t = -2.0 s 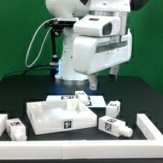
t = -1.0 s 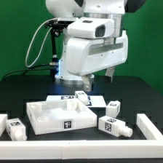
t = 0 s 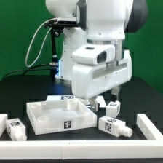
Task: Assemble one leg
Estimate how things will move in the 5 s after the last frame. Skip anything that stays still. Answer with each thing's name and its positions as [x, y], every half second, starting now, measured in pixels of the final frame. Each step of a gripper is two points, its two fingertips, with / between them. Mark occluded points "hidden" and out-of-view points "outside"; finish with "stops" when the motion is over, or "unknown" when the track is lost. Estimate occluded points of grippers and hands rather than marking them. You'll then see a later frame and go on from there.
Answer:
white table leg: [115, 126] [115, 126] [123, 114] [130, 102] [133, 91] [131, 90] [135, 98] [135, 101] [136, 103] stops
gripper: [96, 107]/[111, 100] [104, 128]/[118, 119] [106, 127]/[115, 121] [123, 94]/[130, 92] [124, 90]/[131, 88] [122, 89]/[130, 87] [128, 98]/[135, 96] [127, 100]/[136, 98] [119, 86]/[136, 83] [115, 86]/[131, 82] [112, 89]/[134, 87]

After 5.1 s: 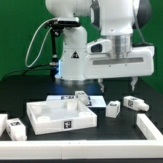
white table leg: [113, 109] [113, 109] [115, 109] [110, 104] [105, 100] [107, 103] stops
gripper: [107, 92]/[129, 90] [109, 95]/[130, 96] [107, 105]/[126, 106] [110, 103]/[119, 103] [101, 97]/[109, 97] [103, 99]/[112, 99] [94, 92]/[113, 92] [87, 82]/[107, 81] [72, 85]/[92, 82] [64, 89]/[84, 86] [37, 103]/[59, 99]

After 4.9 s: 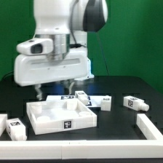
white square tabletop: [61, 116] [61, 116] [61, 116] [64, 116] [77, 118] [96, 121] [113, 124] [112, 125] stops
gripper: [45, 97]/[67, 93] [31, 109]/[53, 104] [26, 120]/[49, 114] [33, 119]/[40, 117] [43, 118]/[45, 118] [63, 118]/[65, 118] [78, 119]/[80, 119] [78, 121]/[80, 121] [67, 110]/[91, 110] [74, 98]/[99, 97] [96, 95]/[119, 95]

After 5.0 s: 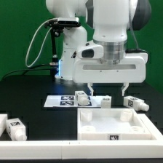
white table leg: [106, 103] [106, 103] [106, 103] [106, 103] [106, 101] [106, 97] [106, 93] [113, 88] [121, 84] [130, 80] [147, 89]
gripper: [96, 95]/[119, 95] [96, 91]/[118, 92] [96, 93]/[118, 94] [94, 100]/[115, 101] [96, 100]/[116, 103] [100, 102]/[112, 104] [101, 89]/[111, 90] [106, 82]/[117, 83] [119, 68]/[131, 68] [123, 70]/[135, 69] [138, 77]/[150, 76]

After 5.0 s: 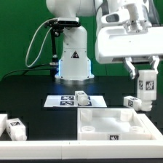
white table leg: [147, 89] [136, 99] [133, 104] [137, 107] [139, 110] [138, 113] [138, 115] [138, 115] [138, 115] [138, 115] [139, 116]
gripper: [138, 77]/[150, 76] [130, 88]/[142, 87] [125, 91]/[137, 90] [131, 94]/[143, 93] [131, 97]/[143, 97] [130, 103]/[142, 102] [129, 104]/[144, 103] [130, 103]/[157, 101] [125, 105]/[152, 102] [133, 104]/[146, 103] [136, 104]/[149, 106]

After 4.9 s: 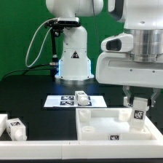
white table leg: [139, 116] [141, 117] [140, 118] [140, 118] [141, 118] [142, 118] [144, 120] [144, 121] [144, 121] stops
white square tabletop: [112, 126] [114, 128] [114, 128] [114, 128] [114, 128] [114, 129] [115, 131] stops
gripper: [134, 104]/[147, 105] [137, 105]/[147, 108] [136, 105]/[143, 109] [130, 106]/[158, 109] [129, 109]/[158, 107] [136, 108]/[150, 108] [137, 108]/[147, 111] [139, 109]/[149, 112] [132, 111]/[162, 113] [130, 116]/[161, 114] [136, 115]/[150, 115]

